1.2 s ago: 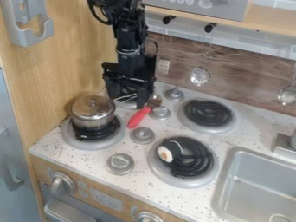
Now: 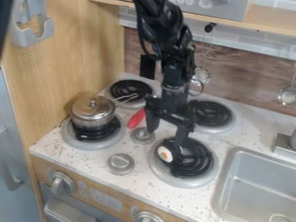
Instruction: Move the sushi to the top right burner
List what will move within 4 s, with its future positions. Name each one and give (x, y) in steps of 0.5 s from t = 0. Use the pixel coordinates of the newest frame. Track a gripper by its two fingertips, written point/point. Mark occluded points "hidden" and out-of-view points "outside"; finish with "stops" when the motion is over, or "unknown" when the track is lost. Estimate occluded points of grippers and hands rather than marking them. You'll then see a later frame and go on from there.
toy sushi roll: (169, 151) (171, 152) (179, 141) (196, 115) (201, 108) (203, 109) (206, 109) (209, 109) (210, 109)
black robot gripper: (151, 132)/(178, 145) (156, 146)/(180, 157) (167, 143)/(189, 151) (185, 117)/(206, 124) (191, 111)/(211, 117) (193, 112)/(213, 118) (190, 112)/(215, 120) (178, 110)/(204, 119) (151, 101)/(176, 112)

